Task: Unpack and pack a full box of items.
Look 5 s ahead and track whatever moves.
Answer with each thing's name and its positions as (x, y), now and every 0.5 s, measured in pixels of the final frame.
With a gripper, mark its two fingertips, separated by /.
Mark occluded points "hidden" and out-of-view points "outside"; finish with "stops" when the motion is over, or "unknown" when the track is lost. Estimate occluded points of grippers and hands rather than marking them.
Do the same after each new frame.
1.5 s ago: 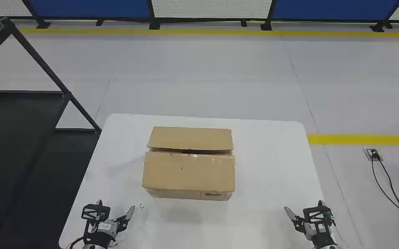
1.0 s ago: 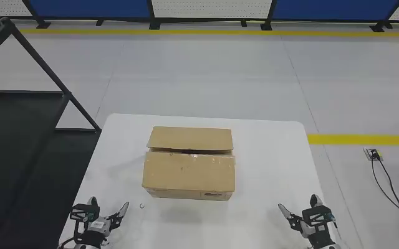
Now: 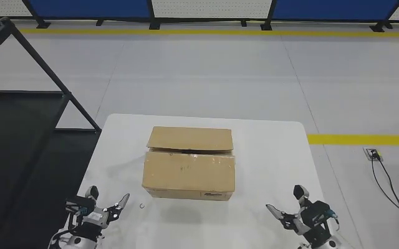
robot's left gripper: (91, 186)/(130, 195) (93, 176)/(130, 188) (95, 172)/(130, 180) (94, 159)/(130, 170) (103, 156)/(136, 168) (106, 153)/(136, 170) (104, 151)/(134, 164) (117, 156)/(146, 177) (126, 172)/(152, 200) stops
robot's right gripper: (265, 207)/(298, 185) (252, 205)/(276, 176) (244, 203)/(266, 173) (237, 181)/(251, 157) (235, 177)/(244, 156) (233, 166)/(236, 152) (241, 188)/(231, 162) (235, 237)/(224, 193) (237, 240)/(226, 200) (249, 208)/(230, 181) (236, 175)/(227, 168)

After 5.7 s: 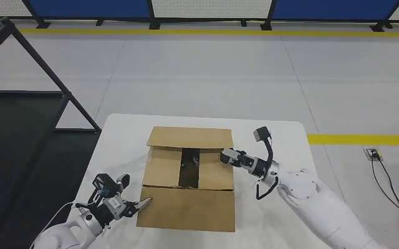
robot's left gripper: (126, 174)/(152, 200) (126, 174)/(152, 200) (126, 174)/(152, 200) (126, 174)/(152, 200) (126, 174)/(152, 200) (126, 174)/(153, 199) (127, 174)/(154, 198) (129, 174)/(156, 197) (123, 172)/(145, 189) (133, 176)/(154, 194) (145, 182)/(163, 205)
robot's right gripper: (223, 150)/(222, 153) (223, 129)/(222, 132) (221, 123)/(220, 125) (215, 106)/(216, 116) (212, 97)/(219, 111) (206, 102)/(219, 115) (207, 103)/(221, 117) (211, 101)/(224, 115) (208, 100)/(208, 110) (203, 109)/(205, 120) (195, 122)/(200, 131)

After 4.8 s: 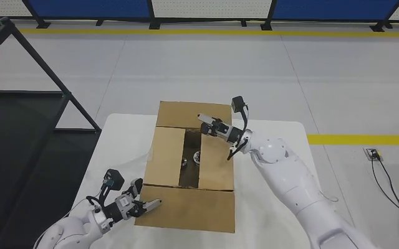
robot's left gripper: (142, 180)/(161, 202) (147, 182)/(164, 206) (122, 170)/(138, 187) (119, 170)/(136, 187) (124, 171)/(140, 189) (117, 169)/(133, 185) (104, 169)/(122, 183) (86, 168)/(105, 179) (86, 171)/(105, 184) (89, 171)/(108, 179) (96, 170)/(121, 175)
robot's right gripper: (199, 115)/(203, 125) (189, 130)/(196, 139) (182, 138)/(195, 147) (173, 142)/(186, 154) (169, 133)/(179, 146) (163, 128)/(171, 140) (150, 133)/(162, 141) (130, 138)/(146, 144) (118, 145)/(138, 150) (115, 151)/(136, 153) (127, 150)/(139, 147)

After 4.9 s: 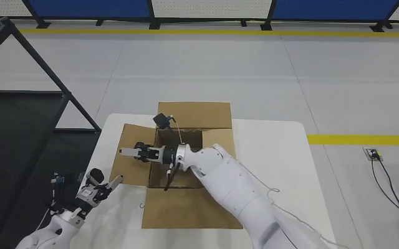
robot's left gripper: (97, 170)/(122, 176) (91, 174)/(119, 177) (90, 177)/(119, 179) (92, 178)/(120, 179) (84, 167)/(114, 172) (79, 146)/(112, 162) (152, 145)/(179, 168) (177, 150)/(202, 169) (186, 150)/(209, 159) (191, 154)/(211, 154) (205, 155)/(222, 154)
robot's right gripper: (121, 151)/(136, 149) (149, 145)/(157, 142) (163, 145)/(169, 142) (168, 146)/(173, 142) (178, 143)/(181, 141) (199, 138)/(197, 137) (231, 161)/(222, 149) (241, 170)/(232, 156) (243, 179)/(233, 160) (252, 185)/(240, 164) (251, 191)/(239, 167)

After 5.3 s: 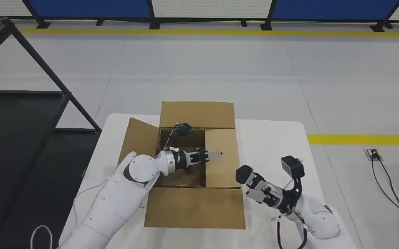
robot's left gripper: (206, 153)/(222, 152) (207, 151)/(220, 152) (219, 149)/(233, 155) (238, 150)/(257, 159) (249, 155)/(270, 160) (246, 149)/(266, 156) (222, 133)/(236, 145) (176, 126)/(180, 139) (168, 121)/(170, 131) (124, 114)/(106, 126) (106, 119)/(79, 131)
robot's right gripper: (248, 194)/(237, 169) (244, 194)/(234, 169) (248, 209)/(234, 176) (259, 223)/(244, 182) (267, 228)/(252, 187) (263, 201)/(259, 174) (258, 176)/(262, 162) (263, 171)/(267, 161) (254, 171)/(267, 161) (240, 174)/(255, 166) (229, 178)/(246, 168)

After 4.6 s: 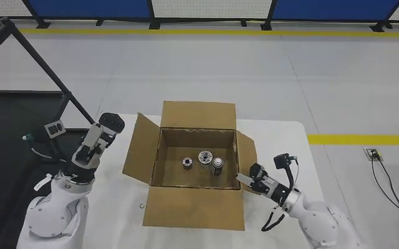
round metal flange with holes: (205, 158) (203, 157) (201, 156) (201, 156) (201, 156) (201, 156) (201, 156) (201, 156) (201, 156) (198, 155) (198, 155)
small dark can with silver top: (217, 166) (215, 165) (213, 164) hidden hidden hidden (213, 164) (213, 164) (212, 163) (210, 159) (211, 157)
robot's left gripper: (117, 115)/(97, 127) (106, 119)/(79, 131) (106, 119)/(79, 131) (104, 119)/(77, 131) (86, 125)/(56, 136) (90, 125)/(60, 135) (91, 129)/(59, 139) (94, 129)/(62, 139) (89, 126)/(56, 137) (95, 124)/(64, 133) (103, 123)/(75, 130)
robot's right gripper: (236, 176)/(252, 167) (228, 178)/(245, 168) (229, 175)/(246, 163) (210, 180)/(236, 152) (192, 179)/(218, 149) (190, 179)/(214, 148) (197, 173)/(218, 145) (201, 174)/(221, 147) (209, 164)/(214, 156) (205, 156)/(211, 148) (206, 154)/(214, 146)

